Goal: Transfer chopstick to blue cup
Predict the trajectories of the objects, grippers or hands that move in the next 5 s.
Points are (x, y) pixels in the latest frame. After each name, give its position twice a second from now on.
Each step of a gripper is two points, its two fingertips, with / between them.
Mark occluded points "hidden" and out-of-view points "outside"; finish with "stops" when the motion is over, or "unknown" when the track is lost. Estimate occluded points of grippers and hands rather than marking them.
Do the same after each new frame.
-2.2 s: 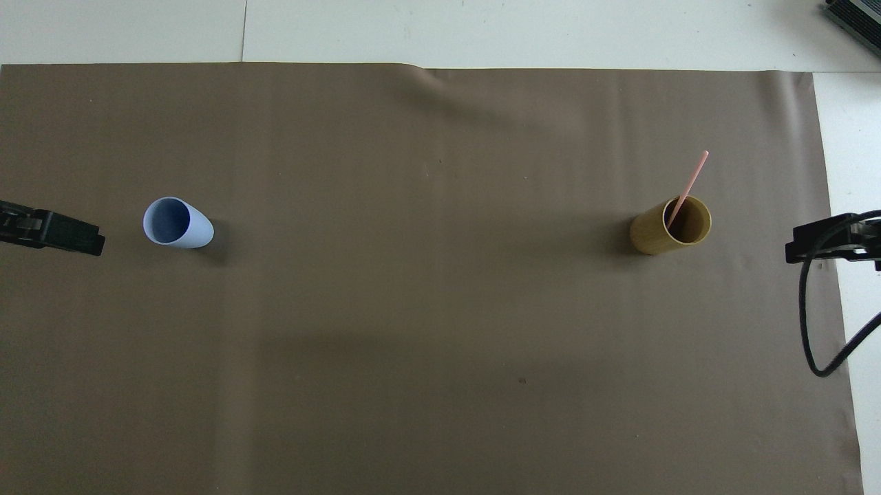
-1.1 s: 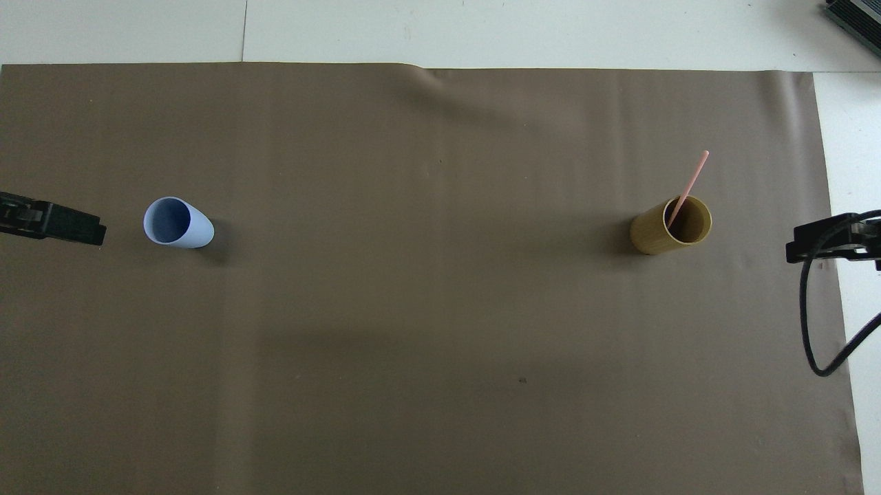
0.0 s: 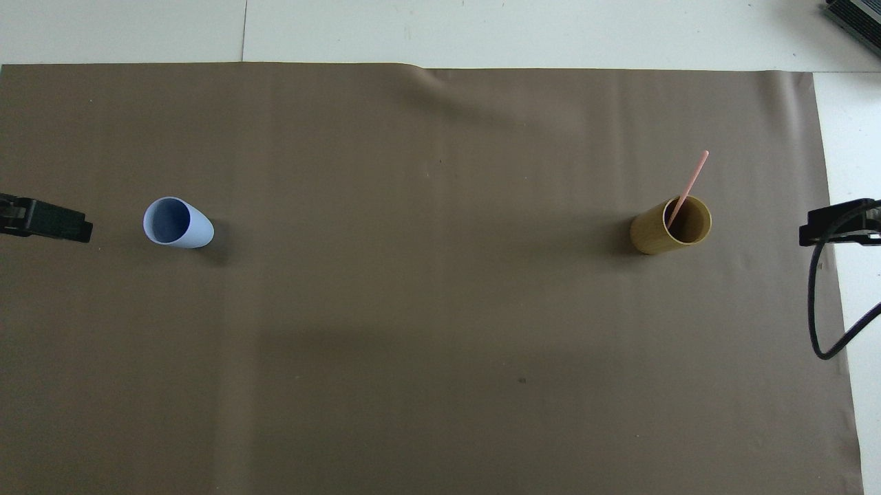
blue cup: (179, 223) (179, 223) (179, 223) (179, 223) (179, 223) (180, 223) (185, 221) (252, 228) (372, 247) (427, 270) (427, 275)
pink chopstick: (686, 194) (686, 194) (686, 194) (686, 194) (686, 194) (686, 194) (686, 194) (688, 193) (698, 192) (741, 202) (750, 206)
robot's left gripper: (81, 231)/outside (67, 221)/outside (97, 210)/(28, 205) (151, 209)/(95, 208) (158, 214)/(107, 215) (166, 221)/(138, 223) (166, 219)/(164, 219) (276, 227)/(273, 227) (367, 258)/(364, 258) (407, 271)/(404, 271) (415, 272)/(398, 274)
robot's right gripper: outside/(807, 236) outside/(800, 226) (817, 195)/(746, 192) (756, 173)/(693, 176) (733, 174)/(675, 179) (718, 168)/(680, 172) (704, 169)/(689, 171) (700, 168)/(695, 169) (713, 160)/(707, 161) (762, 168)/(756, 169) (766, 172)/(759, 173)

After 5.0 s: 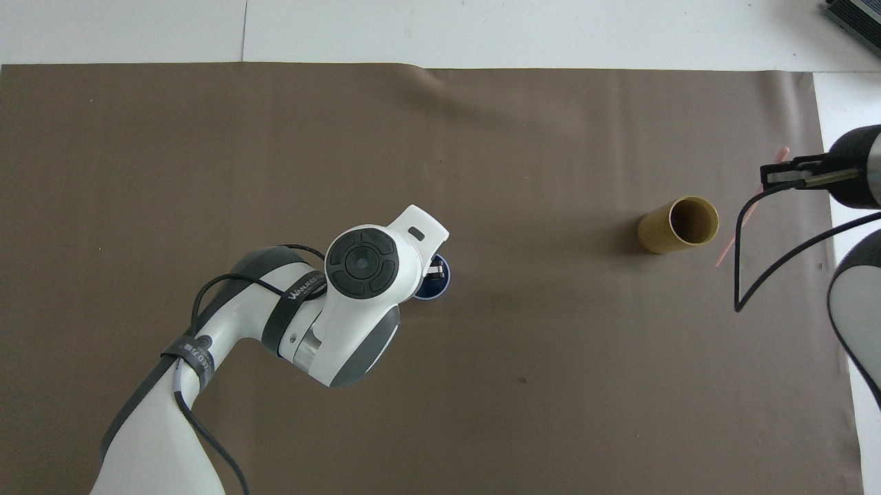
pink chopstick: (752, 206) (738, 207) (659, 212) (502, 227) (444, 227) (430, 226) (426, 249) (420, 284) (413, 298) stops
robot's left gripper: (413, 273)/(400, 274) (424, 251)/(372, 256) (319, 230)/(260, 229) (198, 219)/(130, 216) (110, 218)/(30, 215) stops
robot's right gripper: (771, 172)/(764, 173) (745, 173)/(738, 174) (662, 173)/(656, 174) (515, 202)/(508, 203) (441, 196)/(435, 197) (442, 182)/(436, 182) (437, 190)/(428, 191) (462, 189)/(406, 194) (546, 176)/(477, 175) (702, 200)/(627, 183) (793, 230)/(713, 206)

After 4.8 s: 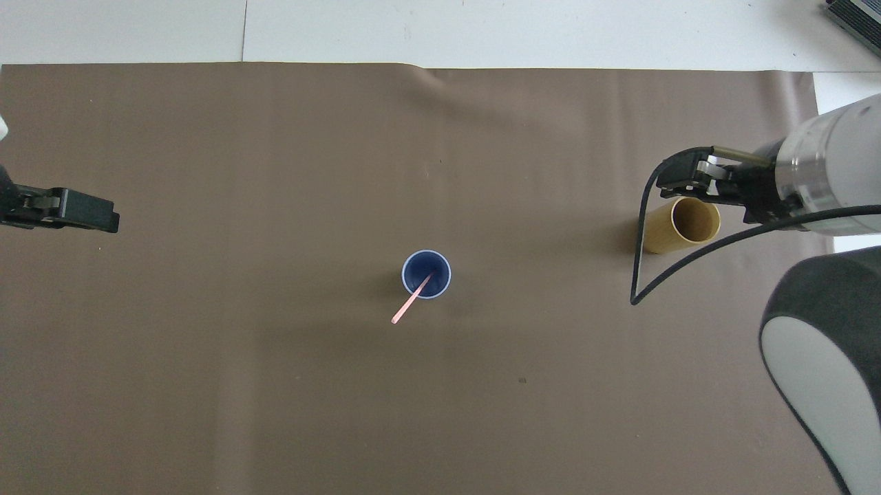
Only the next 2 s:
robot's left gripper: (108, 221)/(27, 219) (108, 223)/(27, 220) (88, 233)/(3, 231) stops
robot's right gripper: (753, 216)/(677, 191) (852, 238)/(770, 216) (876, 243)/(794, 223) outside/(803, 239) outside/(801, 244)

